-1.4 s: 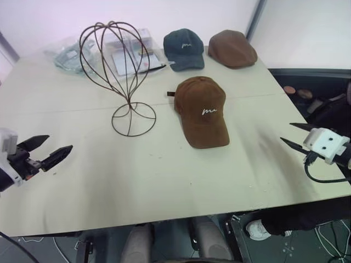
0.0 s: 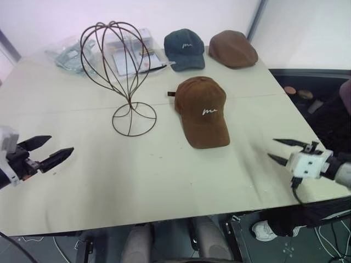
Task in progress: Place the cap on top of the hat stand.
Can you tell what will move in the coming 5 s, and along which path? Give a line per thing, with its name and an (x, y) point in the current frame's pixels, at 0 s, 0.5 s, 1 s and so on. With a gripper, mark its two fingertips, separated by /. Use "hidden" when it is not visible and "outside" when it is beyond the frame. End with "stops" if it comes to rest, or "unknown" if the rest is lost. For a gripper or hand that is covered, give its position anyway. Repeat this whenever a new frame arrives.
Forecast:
brown baseball cap: (201, 111) (201, 111) (201, 111) (201, 111) (202, 104) (204, 85) (207, 66) hidden hidden (107, 3) (110, 14)
left gripper: (52, 136)/(74, 148) (64, 141)/(84, 155) (79, 139)/(96, 154) (87, 136)/(103, 152) (88, 133)/(104, 150) (84, 131)/(101, 147) (80, 129)/(97, 145) (47, 98)/(67, 113) (14, 73)/(36, 88) (16, 66)/(39, 80) (38, 65)/(59, 78)
right gripper: (273, 139)/(267, 154) (251, 145)/(248, 158) (235, 140)/(232, 151) (226, 135)/(224, 146) (226, 124)/(223, 135) (230, 104)/(227, 111) (235, 83)/(231, 87) (217, 35)/(211, 38) (182, 6)/(174, 6) (154, 15)/(149, 19) (149, 40)/(146, 45)

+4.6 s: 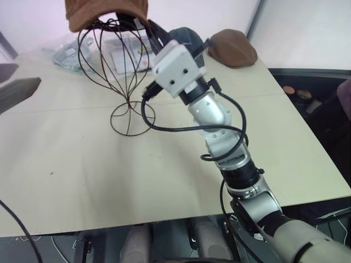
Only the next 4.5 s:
brown baseball cap: (107, 3) (111, 16) (108, 28) (102, 39) (103, 53) (115, 48) (118, 59) (122, 68) (118, 61) (116, 60)
left gripper: (18, 65)/(41, 79) (43, 65)/(64, 78) (52, 68)/(69, 80) (53, 68)/(69, 79) (55, 72)/(72, 84) (51, 68)/(69, 81) (56, 67)/(74, 79) (60, 64)/(79, 76) (61, 67)/(80, 78) (49, 72)/(74, 84)
right gripper: (149, 19)/(145, 24) (149, 45)/(146, 50) (147, 56)/(144, 62) (142, 68)/(140, 76) (146, 81)/(145, 86) (157, 72)/(156, 78) (160, 77)/(151, 98) (161, 83)/(144, 116) (169, 87)/(156, 123) (220, 58)/(200, 92)

